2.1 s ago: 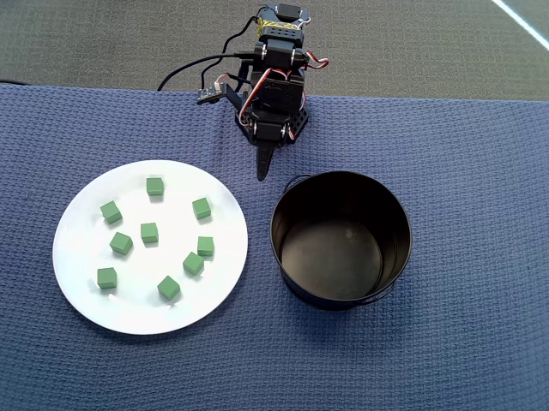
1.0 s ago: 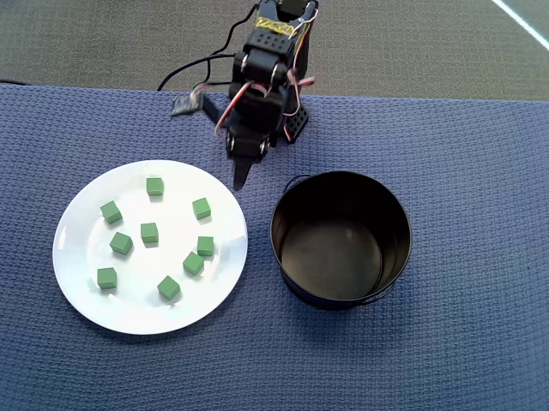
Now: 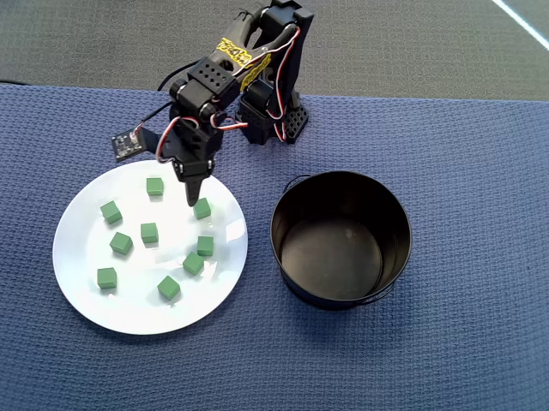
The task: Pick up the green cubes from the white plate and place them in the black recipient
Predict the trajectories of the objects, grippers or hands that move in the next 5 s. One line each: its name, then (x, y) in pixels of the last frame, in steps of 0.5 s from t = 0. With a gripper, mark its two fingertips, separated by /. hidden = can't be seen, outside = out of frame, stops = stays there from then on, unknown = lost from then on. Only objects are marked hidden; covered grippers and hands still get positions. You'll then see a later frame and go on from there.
green cube: (202, 208) (202, 208) (202, 208) (200, 207) (213, 194) (251, 173) (325, 205) (343, 225) stops
gripper: (184, 186)/(188, 197) (185, 194)/(190, 205) (188, 198)/(196, 211) (190, 204)/(196, 214) (192, 200)/(193, 202) (246, 172)/(247, 174) (320, 197)/(328, 207) (234, 173)/(237, 185) (199, 212)/(200, 223) (196, 225)/(195, 241) (197, 230)/(197, 246)

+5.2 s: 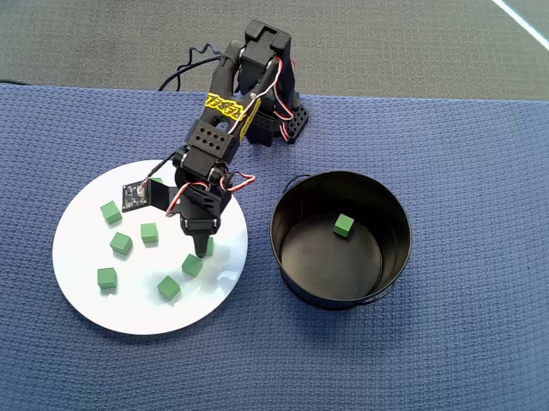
green cube: (205, 246) (205, 244) (202, 233) (255, 209) (313, 222) (319, 268) stops
green cube: (192, 265) (192, 265) (192, 265) (192, 265) (192, 265) (192, 265) (192, 265) (192, 265) (192, 265) (192, 263) (221, 244)
gripper: (200, 231)/(201, 247) (203, 232)/(204, 246) (203, 232)/(203, 234) (231, 191)/(231, 194) (328, 198)/(333, 208) (226, 189)/(225, 201) (186, 232)/(181, 240) (185, 246)/(175, 257) (205, 255)/(196, 266) (203, 259)/(196, 269) (197, 248)/(195, 250)

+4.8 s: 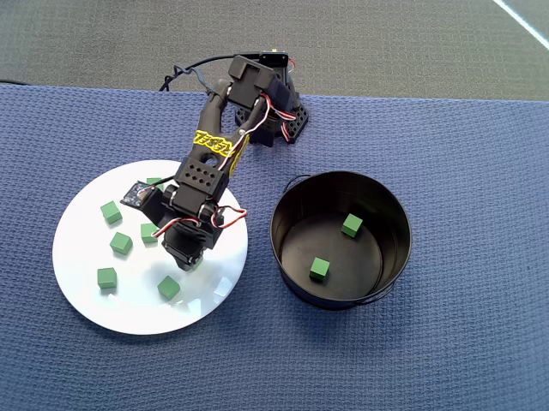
green cube: (191, 259) (265, 220) (326, 219) (353, 253) stops
green cube: (169, 288) (169, 288) (169, 288) (169, 288) (169, 288) (169, 288) (169, 288) (169, 288) (172, 285) (193, 241) (255, 229)
gripper: (199, 256)/(198, 259) (224, 203)/(222, 205) (332, 212)/(333, 214) (280, 196)/(278, 211) (181, 238)/(168, 249) (167, 266)/(153, 278) (175, 273)/(162, 287) (174, 277)/(163, 290) (171, 278)/(169, 280) (170, 238)/(168, 240) (286, 204)/(285, 206)

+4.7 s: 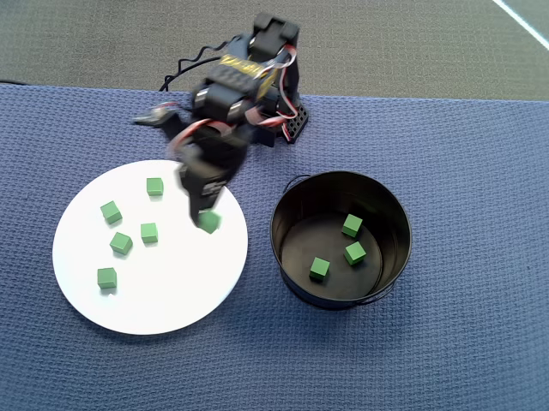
green cube: (208, 221) (286, 234) (332, 240) stops
green cube: (149, 232) (149, 232) (149, 232) (149, 232) (149, 232) (149, 232) (149, 232) (148, 229) (146, 226) (218, 215) (316, 218)
gripper: (199, 217)/(197, 219) (317, 219)/(317, 221) (300, 203)/(299, 216) (180, 217)/(184, 228) (148, 218)/(152, 229) (141, 222)/(146, 236) (139, 229)/(147, 252) (145, 229)/(149, 245) (144, 230)/(145, 232) (207, 205)/(207, 208) (312, 210)/(314, 214)

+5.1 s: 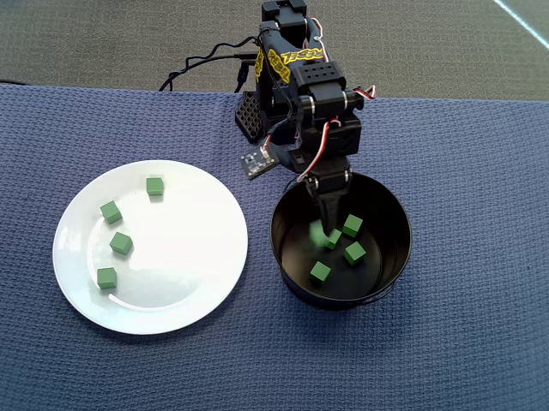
green cube: (319, 233) (313, 255) (313, 255) (313, 255) (313, 255) (313, 255) (313, 255) (313, 255) (313, 255) (313, 255) (294, 251)
green cube: (106, 277) (106, 277) (106, 277) (106, 277) (106, 277) (106, 277) (101, 271) (106, 241) (210, 213) (305, 220) (349, 263)
gripper: (315, 212)/(323, 226) (248, 202)/(247, 220) (148, 221)/(149, 241) (96, 238)/(100, 259) (79, 259)/(88, 279) (99, 264)/(106, 283) (101, 266)/(102, 271) (103, 250)/(104, 253) (195, 207)/(197, 210) (317, 221)/(320, 222) (306, 221)/(321, 233)

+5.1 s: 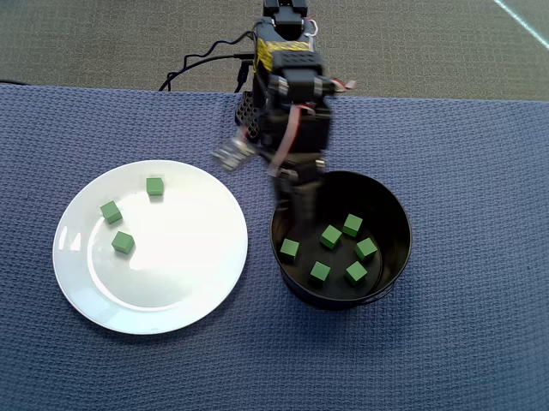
green cube: (123, 242) (123, 242) (123, 242) (123, 242) (119, 237) (115, 230) (120, 229) (126, 226) stops
gripper: (285, 218)/(298, 231) (153, 241)/(175, 257) (112, 245)/(135, 261) (102, 240)/(123, 255) (103, 241)/(121, 254) (100, 241)/(100, 241) (102, 242)/(129, 261) (112, 233)/(138, 252) (118, 225)/(142, 244) (124, 218)/(145, 236) (118, 214)/(137, 232)

